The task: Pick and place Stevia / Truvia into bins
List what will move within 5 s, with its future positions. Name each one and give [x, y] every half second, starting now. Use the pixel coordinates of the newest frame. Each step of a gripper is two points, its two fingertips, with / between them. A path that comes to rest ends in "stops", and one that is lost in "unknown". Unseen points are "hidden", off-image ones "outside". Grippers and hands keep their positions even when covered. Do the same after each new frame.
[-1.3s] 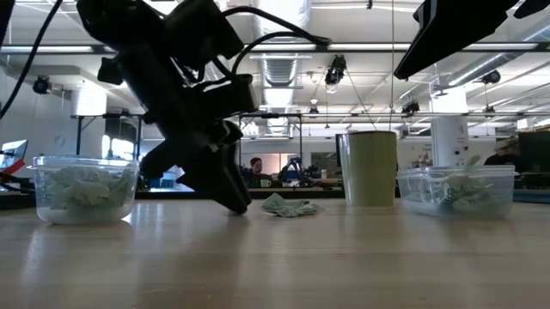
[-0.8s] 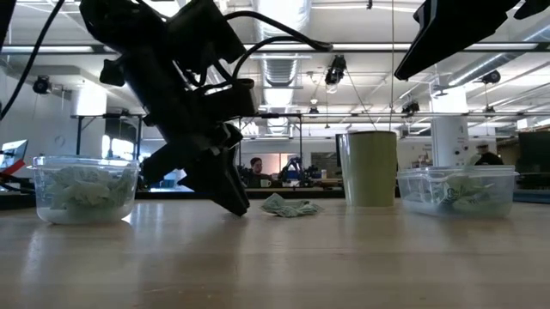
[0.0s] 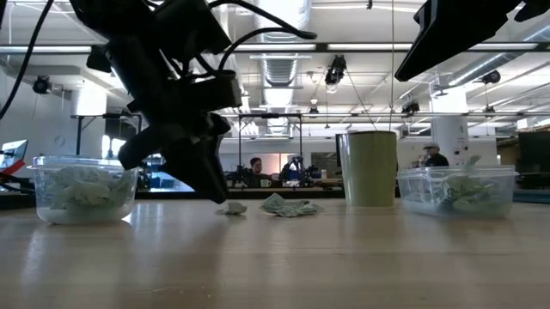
small crumpled sweetener packet: [231, 209] [231, 208] [232, 208] [232, 208] [234, 187] [235, 166] [220, 137] [137, 133] [97, 151] [95, 149] [96, 155]
robot's left gripper: [226, 195]/[224, 199] [233, 192]/[228, 197] [240, 196]/[233, 205] [239, 199]/[233, 208] [237, 202]/[235, 205] [240, 194]/[240, 194] [227, 126]/[227, 126] [120, 121]/[120, 121] [89, 148]/[89, 148] [101, 137]/[101, 137] [88, 149]/[88, 149]

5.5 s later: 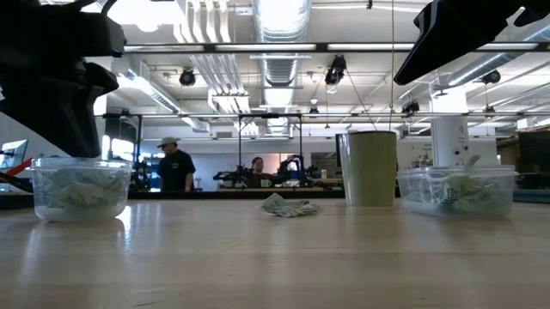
green and white sweetener packet: [285, 205] [285, 205] [285, 205] [285, 205] [285, 206] [285, 207] [285, 207] [285, 207] [286, 207] [288, 206] [291, 194]
robot's left gripper: [96, 153]/[89, 156] [115, 117]/[104, 120] [138, 90]/[133, 94] [135, 95]/[130, 100] stops
robot's right gripper: [399, 83]/[397, 83] [396, 81]/[395, 81] [357, 59]/[351, 63] [303, 151]/[300, 147] [271, 193]/[273, 179] [275, 200]/[281, 189] [272, 199]/[280, 190] [267, 202]/[275, 193] [263, 216]/[270, 205] [278, 213]/[281, 204] [277, 205]/[278, 203]

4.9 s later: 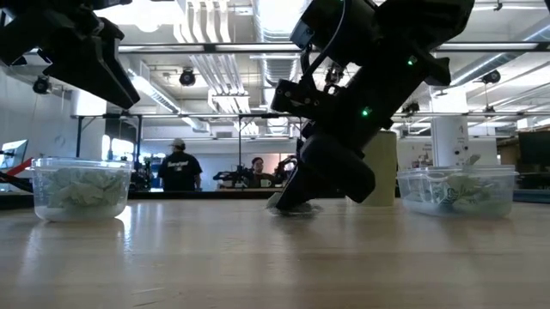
green and white sweetener packet: [290, 204] [296, 153] [362, 133] [432, 145] [447, 172] [450, 178] stops
robot's left gripper: [136, 97]/[130, 102] [134, 101]/[129, 107] [135, 101]/[130, 106] [136, 100]/[131, 105] [136, 100]/[131, 105] [137, 100]/[131, 105] [158, 84]/[154, 88] [224, 113]/[222, 123] [203, 106]/[200, 114] [179, 94]/[175, 100] [179, 95]/[175, 101]
robot's right gripper: [279, 208]/[280, 205] [272, 165]/[272, 165] [360, 131]/[360, 131] [431, 149]/[431, 149] [440, 159]/[439, 156] [434, 155]/[431, 148] [360, 129]/[355, 124] [363, 123]/[357, 118] [291, 149]/[289, 144] [272, 180]/[272, 177] [274, 213]/[274, 206]

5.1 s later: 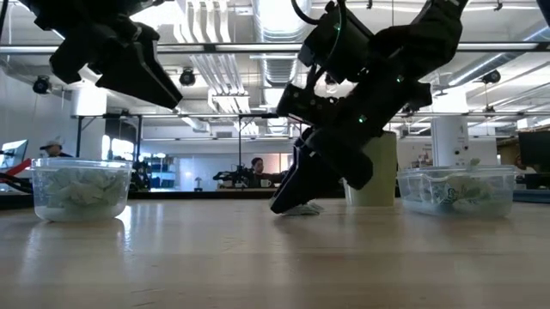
green and white sweetener packet: [295, 208] [298, 209] [302, 147] [394, 135] [430, 149] [438, 173] [441, 179] stops
robot's left gripper: [179, 95]/[175, 101] [178, 96]/[174, 102] [178, 97]/[174, 103] [178, 97]/[174, 103] [178, 97]/[174, 103] [178, 97]/[174, 103] [178, 96]/[175, 102] [236, 106]/[234, 114] [271, 157]/[270, 164] [297, 176]/[297, 183] [295, 195]/[295, 200]
robot's right gripper: [273, 211]/[273, 205] [283, 215]/[283, 214] [283, 151]/[283, 151] [382, 129]/[382, 129] [426, 156]/[426, 156] [430, 162]/[428, 158] [416, 146]/[415, 142] [407, 141]/[406, 139] stops

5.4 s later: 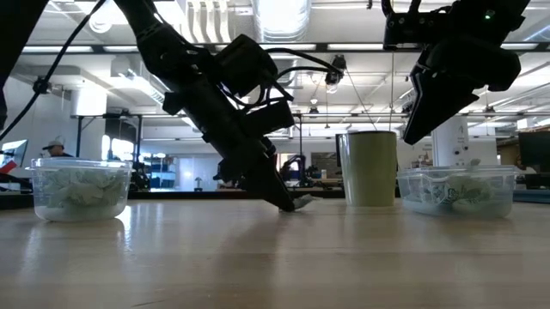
flat pale sweetener packet: [301, 203] [298, 203] [292, 203] [232, 182] [157, 157] [108, 145] [97, 154] [89, 161] [87, 164] stops
robot's left gripper: [290, 201]/[290, 206] [288, 203]/[289, 207] [286, 206]/[286, 206] [254, 158]/[254, 158] [155, 127]/[154, 127] [91, 158]/[90, 158] [90, 160]/[90, 160] [91, 160]/[85, 158] [95, 159]/[89, 158] [109, 129]/[103, 127] [179, 73]/[178, 73]
robot's right gripper: [408, 143]/[407, 141] [408, 143]/[407, 142] [409, 144]/[408, 143] [413, 149]/[411, 147] [414, 153]/[413, 150] [412, 152]/[411, 150] [412, 153]/[411, 151] [412, 153]/[411, 151] [410, 152]/[409, 150] [410, 152]/[409, 150] [359, 105]/[359, 102]

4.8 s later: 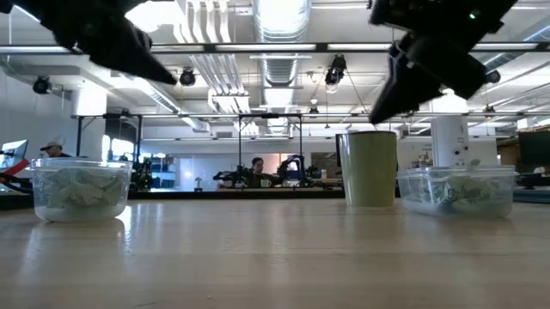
robot's left gripper: [172, 81]/[170, 81] [167, 45]/[166, 44] [124, 7]/[120, 4] [112, 21]/[108, 20] [113, 9]/[108, 6] [124, 11]/[120, 8] [138, 41]/[135, 39] [138, 61]/[136, 61] [139, 63]/[137, 62] [139, 69]/[137, 68] [138, 79]/[136, 79]
robot's right gripper: [375, 126]/[374, 124] [368, 70]/[369, 68] [405, 11]/[401, 15] [412, 50]/[409, 53] [418, 35]/[415, 38] [418, 25]/[415, 27] [412, 40]/[410, 42] [410, 65]/[409, 67] [431, 50]/[427, 53] [424, 80]/[421, 83] [431, 76]/[428, 79]

